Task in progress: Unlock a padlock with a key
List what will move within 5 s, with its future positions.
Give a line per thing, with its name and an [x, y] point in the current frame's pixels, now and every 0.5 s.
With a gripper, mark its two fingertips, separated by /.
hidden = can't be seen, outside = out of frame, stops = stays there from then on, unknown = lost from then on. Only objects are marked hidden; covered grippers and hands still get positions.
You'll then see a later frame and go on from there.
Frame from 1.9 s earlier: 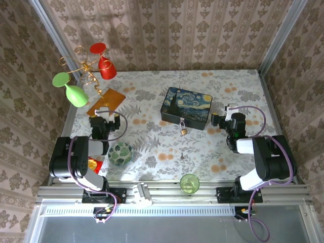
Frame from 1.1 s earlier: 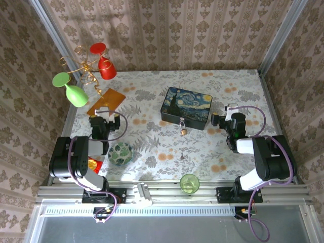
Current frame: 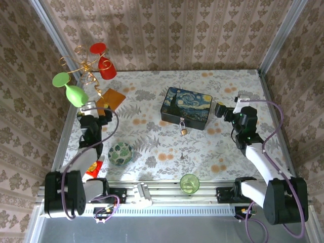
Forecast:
small silver key: [182, 156] hidden hidden hidden hidden hidden hidden [187, 136] [183, 129] stops
robot's left gripper: [86, 109]/[104, 104] [119, 108]/[135, 107] [144, 116]/[159, 119] [145, 118]/[160, 121] [146, 118]/[160, 121] [146, 119]/[160, 122] [146, 119]/[161, 122] [158, 110]/[167, 111] [178, 107]/[182, 108] [183, 118]/[188, 119] [184, 121]/[188, 122]
robot's right gripper: [221, 102]/[240, 104] [191, 130]/[208, 127] [177, 154]/[189, 149] [179, 155]/[186, 152] [179, 157]/[185, 155] [182, 157]/[184, 156] [185, 154]/[186, 154] [188, 137]/[189, 137] [185, 127]/[185, 127] [186, 129]/[186, 129] [186, 131]/[186, 131]

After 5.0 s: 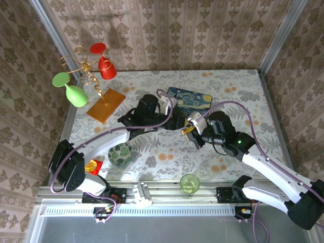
small silver key: [183, 130] [183, 130] [183, 130] [183, 130] [183, 129] [182, 123] [180, 116] [181, 117] [180, 119] [179, 120] [181, 121]
robot's left gripper: [184, 121]/[188, 122] [184, 123]/[188, 124] [184, 124]/[187, 124] [185, 124]/[186, 124] [185, 125]/[186, 125] [182, 117]/[182, 117] [179, 109]/[179, 110] [180, 110]/[180, 110] [180, 111]/[181, 111] [179, 111]/[179, 111] [173, 107]/[177, 113]
robot's right gripper: [186, 131]/[186, 131] [184, 130]/[185, 130] [184, 130]/[185, 129] [184, 129]/[184, 129] [185, 129]/[185, 129] [191, 125]/[203, 117] [189, 114]/[192, 109] [181, 118]/[182, 114] [180, 117]/[181, 114] [180, 115]/[180, 115] [182, 120]/[182, 119]

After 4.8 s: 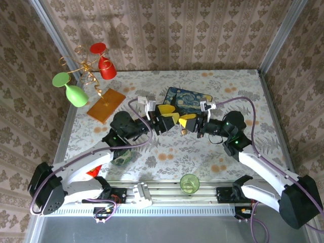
small silver key: [179, 120] [185, 123] [191, 125] [196, 129] [198, 134] [199, 135] stops
robot's left gripper: [174, 107]/[178, 114] [173, 108]/[177, 114] [171, 116]/[183, 118] [176, 127]/[187, 126] [178, 128]/[188, 127] [182, 127]/[189, 126] [183, 128]/[189, 127] [184, 131]/[188, 131] [184, 131]/[186, 130] [181, 128]/[185, 128] [182, 124]/[186, 124]
robot's right gripper: [180, 118]/[180, 118] [183, 121]/[183, 121] [190, 127]/[190, 127] [199, 132]/[199, 132] [200, 134]/[201, 134] [201, 136]/[201, 136] stops

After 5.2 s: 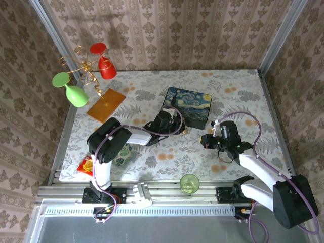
small silver key: [200, 137] [200, 137] [198, 137] [195, 136] [192, 134] [191, 134] [191, 131] [190, 127] stops
brass padlock: [185, 129] [185, 129] [185, 128] [185, 125] [185, 123] stops
Starry Night tin box: [186, 108] [185, 107] [184, 107] [183, 105] [182, 104] stops
robot's right gripper: [202, 138]/[202, 138] [202, 138]/[202, 138] [201, 137]/[201, 137] [194, 138]/[194, 138] [194, 136]/[194, 137] [192, 136]/[192, 136] [193, 133]/[193, 134] [192, 129]/[192, 129] stops

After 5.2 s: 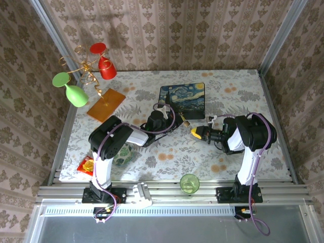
brass padlock: [185, 121] [186, 122] [186, 123] [186, 123] [187, 123] [187, 125] [186, 126] stops
Starry Night tin box: [182, 102] [182, 103] [183, 103] [184, 104] [184, 104] [184, 104] [185, 105] [186, 107] stops
robot's right gripper: [192, 130]/[192, 130] [192, 130]/[192, 130] [193, 130]/[193, 130] [192, 129]/[192, 129] [191, 127]/[191, 127] [192, 129]/[192, 131] [196, 132]/[199, 135] [192, 135]/[198, 135] [191, 138]/[194, 137] [189, 134]/[192, 134] [196, 133]/[199, 133]

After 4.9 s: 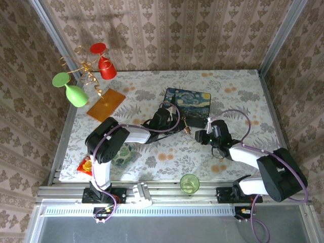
robot's left gripper: [187, 124]/[187, 124] [187, 123]/[188, 123] [188, 123]/[188, 122] [186, 123]/[187, 123] [186, 124]/[186, 123] [186, 123]/[187, 123] [185, 123]/[185, 123] [185, 124]/[186, 124] [185, 125]/[185, 125] [182, 126]/[184, 126] [177, 124]/[182, 123]
robot's right gripper: [196, 132]/[201, 132] [190, 135]/[194, 135] [188, 132]/[192, 132] [188, 132]/[191, 130] [188, 132]/[189, 132] [187, 133]/[188, 133] [187, 132]/[188, 132] [191, 133]/[198, 132] [192, 133]/[198, 132] [187, 133]/[193, 132] [189, 129]/[195, 129]

